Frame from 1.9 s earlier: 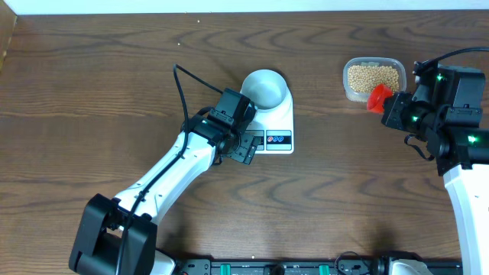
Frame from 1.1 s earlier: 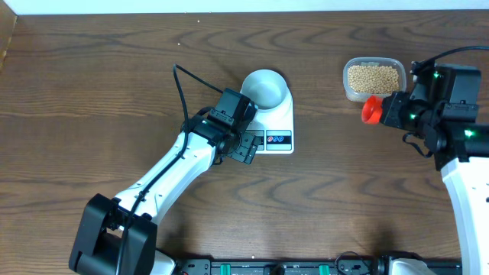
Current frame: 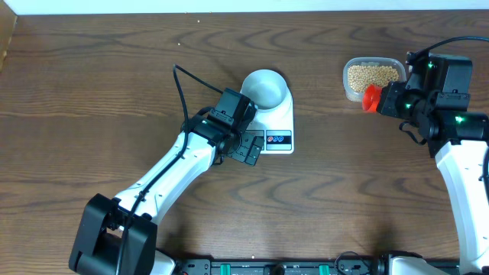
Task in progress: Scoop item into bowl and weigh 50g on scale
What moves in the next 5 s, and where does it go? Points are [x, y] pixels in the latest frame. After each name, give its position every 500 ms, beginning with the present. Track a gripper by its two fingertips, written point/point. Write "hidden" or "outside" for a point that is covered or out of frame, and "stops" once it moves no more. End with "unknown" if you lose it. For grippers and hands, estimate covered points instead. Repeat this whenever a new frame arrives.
red measuring scoop: [374, 99] [374, 95] [382, 90] [390, 84] [395, 80] [400, 74] [392, 76] [386, 79] [386, 82] [389, 81] [393, 80]
robot's left gripper: [225, 135]/[256, 150] [225, 131]/[257, 146] [218, 132]/[252, 148] [223, 149]/[256, 168] [217, 143]/[253, 158] stops
robot's right gripper: [384, 91]/[384, 91] [384, 88]/[384, 88] [382, 84]/[382, 84] [401, 78]/[401, 78] [405, 74]/[405, 74] [407, 68]/[407, 68] [398, 74]/[398, 74] [385, 77]/[385, 77] [396, 82]/[396, 82] [406, 81]/[406, 81] [416, 81]/[416, 81]

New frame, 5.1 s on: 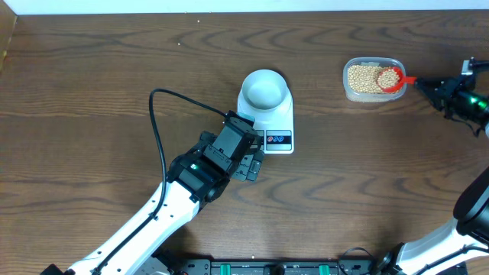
red measuring scoop: [393, 79] [387, 71] [338, 57] [300, 63] [273, 78] [267, 89] hidden [299, 53] [350, 64] [378, 76] [371, 81]
robot's right gripper: [418, 80]/[418, 80] [411, 73]/[411, 73] [363, 56]/[363, 56] [315, 60]/[315, 60] [288, 74]/[288, 74] [284, 84]/[284, 84] [273, 83]/[273, 83] [276, 75]/[276, 75] [367, 66]/[367, 66] [396, 78]/[396, 78] [377, 78]/[377, 78]

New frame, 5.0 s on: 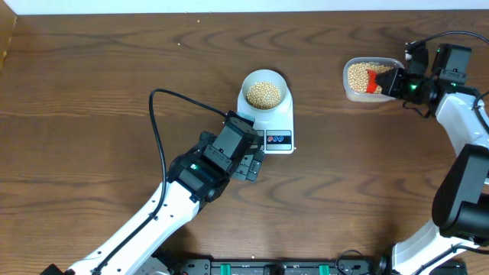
red measuring scoop: [371, 81] [378, 78] [386, 76] [361, 67] [309, 63] [281, 70] [275, 74] [272, 82] stops
robot's right gripper: [377, 78]/[377, 78] [405, 78]/[405, 78] [410, 77]/[410, 77] [384, 67]/[384, 67] [331, 61]/[331, 61] [304, 66]/[304, 66] [292, 68]/[292, 68] [290, 76]/[290, 76] [287, 80]/[287, 80] [287, 80]/[287, 80] [282, 81]/[282, 81]

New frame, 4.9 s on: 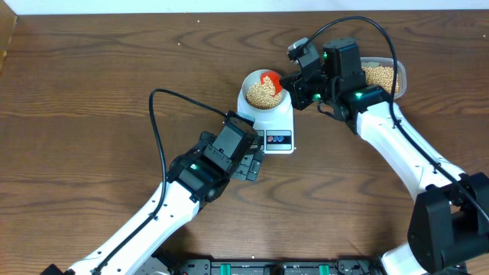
red measuring scoop: [272, 82] [272, 82] [272, 82] [272, 81] [269, 79] [270, 76] [325, 65] [334, 65] [343, 64] [340, 47] [337, 31]
robot's right gripper: [282, 81]/[282, 81] [281, 81]/[281, 81] [282, 81]/[282, 81] [282, 82]/[282, 82] [279, 83]/[279, 83] [283, 78]/[283, 78] [343, 66]/[343, 66] [359, 71]/[359, 71] [360, 68]/[360, 68] [373, 54]/[373, 54] [381, 38]/[381, 38]

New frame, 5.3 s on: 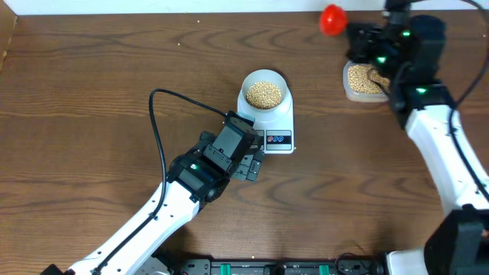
red measuring scoop: [335, 21] [313, 14] [300, 38] [286, 62] [272, 86] [264, 87] [255, 95] [260, 88] [269, 82] [294, 71] [349, 59]
robot's right gripper: [347, 25]/[347, 25] [323, 21]/[323, 21] [309, 41]/[309, 41] [283, 67]/[283, 67] [279, 83]/[279, 83] [270, 87]/[270, 87] [263, 92]/[263, 92] [274, 81]/[274, 81] [288, 74]/[288, 74] [312, 65]/[312, 65] [381, 57]/[381, 57]

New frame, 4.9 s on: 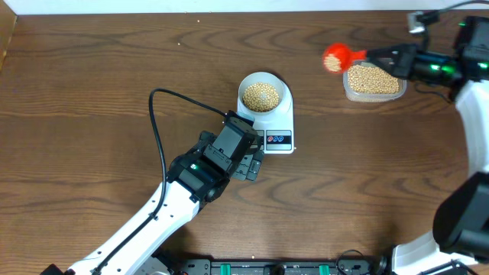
red measuring scoop: [341, 57] [382, 67] [375, 73] hidden [318, 43] [274, 64] [268, 84] [269, 85] [268, 86] [260, 90] [255, 92]
robot's right gripper: [368, 55]/[368, 55] [401, 64]/[401, 64] [383, 67]/[383, 67] [374, 67]/[374, 67] [326, 42]/[326, 42] [285, 64]/[285, 64] [277, 80]/[277, 80] [278, 82]/[278, 82] [277, 83]/[277, 83] [266, 89]/[266, 89] [262, 91]/[262, 91]

